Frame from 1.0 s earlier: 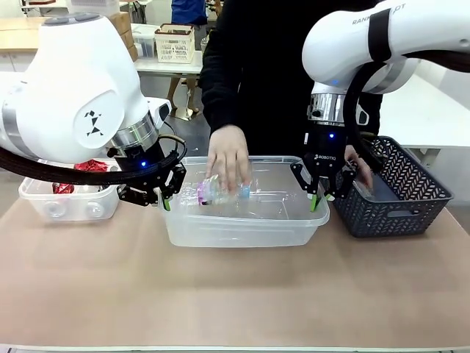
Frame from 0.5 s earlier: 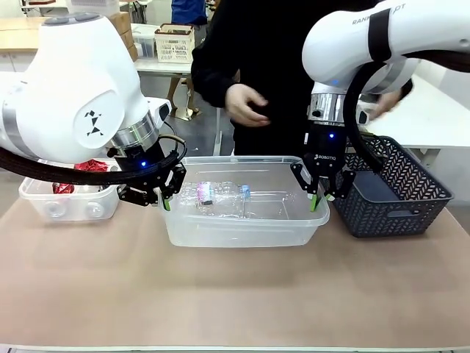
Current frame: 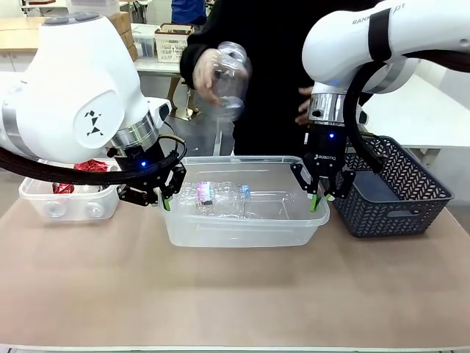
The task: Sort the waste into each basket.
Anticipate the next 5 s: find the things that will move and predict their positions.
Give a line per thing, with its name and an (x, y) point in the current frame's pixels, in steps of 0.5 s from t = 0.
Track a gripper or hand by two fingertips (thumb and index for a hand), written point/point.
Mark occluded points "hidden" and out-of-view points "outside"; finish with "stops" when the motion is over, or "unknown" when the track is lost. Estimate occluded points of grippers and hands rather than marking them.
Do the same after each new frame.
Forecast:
clear plastic bin: (245, 203) (245, 203) (245, 203) (245, 203) (243, 199) (237, 184) (234, 177) (234, 178) (234, 177) (234, 176) (236, 172)
small plastic bottle with blue cap: (213, 193) (211, 193) (209, 196) (209, 196) (209, 193) (206, 179) (204, 174) (205, 175) (205, 174) (206, 172) (209, 168)
large clear plastic bottle: (230, 81) (241, 175) (248, 188) (248, 188) (247, 184) (243, 169) (240, 163) (240, 164) (240, 163) (241, 162) (242, 158)
hand on the left: (229, 56)/(239, 72) (257, 179)/(256, 185) (211, 113)/(216, 127) (183, 118)/(196, 134) (177, 127)/(184, 156) (179, 134)/(183, 160) (181, 141)/(183, 163) (183, 143)/(184, 165) (183, 142)/(184, 164) (183, 141)/(184, 163) (188, 136)/(188, 160)
hand on the right: (299, 90)/(298, 110) outside (289, 111)/(287, 121) (273, 113)/(269, 125) (292, 135)/(285, 163) (286, 136)/(279, 161) (277, 137)/(272, 161) (278, 139)/(273, 162) (278, 139)/(273, 161) (278, 138)/(271, 161) (281, 135)/(274, 158)
robot's left gripper: (167, 208)/(165, 208) (167, 208)/(165, 208) (167, 208)/(165, 209) (167, 208)/(165, 209) (167, 208)/(165, 209) (165, 182)/(163, 182) (169, 182)/(167, 183) (169, 182)/(168, 183) (169, 182)/(167, 183) (172, 180)/(165, 183) (186, 160)/(167, 168)
robot's right gripper: (316, 210)/(313, 210) (316, 210)/(313, 210) (316, 210)/(313, 210) (316, 210)/(313, 210) (316, 210)/(313, 210) (299, 183)/(297, 183) (295, 182)/(293, 181) (296, 182)/(294, 182) (296, 182)/(294, 182) (299, 181)/(292, 179) (302, 158)/(286, 147)

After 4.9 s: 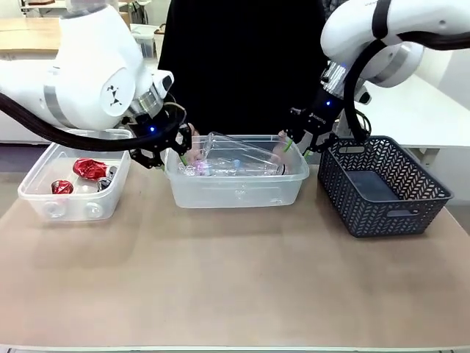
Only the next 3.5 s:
clear plastic bin: (236, 171) (234, 174) (234, 174) (233, 172) (231, 170) (229, 168) (203, 160) (169, 176)
small plastic bottle with blue cap: (209, 168) (210, 170) (210, 171) (210, 168) (210, 166) (209, 163) (197, 159) (186, 172)
large clear plastic bottle: (242, 157) (243, 160) (243, 161) (242, 159) (241, 157) (240, 155) (213, 153) (184, 169)
hand on the left: (188, 136)/(188, 160) (189, 138)/(187, 160) (188, 140)/(187, 161) (189, 137)/(187, 158) (189, 134)/(187, 154) (190, 132)/(187, 151) (194, 120)/(182, 136) (186, 130)/(175, 141)
hand on the right: (281, 135)/(274, 157) (282, 137)/(275, 160) (283, 138)/(276, 160) (283, 136)/(276, 159) (282, 135)/(275, 158) (282, 134)/(275, 157) (248, 157)/(239, 177) (226, 158)/(220, 172)
robot's left gripper: (184, 165)/(169, 172) (181, 147)/(150, 162) (177, 156)/(142, 171) (178, 153)/(143, 169) (194, 143)/(159, 160) (140, 46)/(126, 96) (67, 27)/(79, 84) (82, 30)/(88, 87)
robot's right gripper: (300, 160)/(287, 153) (308, 162)/(284, 144) (317, 162)/(291, 145) (316, 162)/(291, 144) (325, 152)/(303, 129) (436, 108)/(447, 52) (428, 107)/(441, 59) (436, 105)/(448, 53)

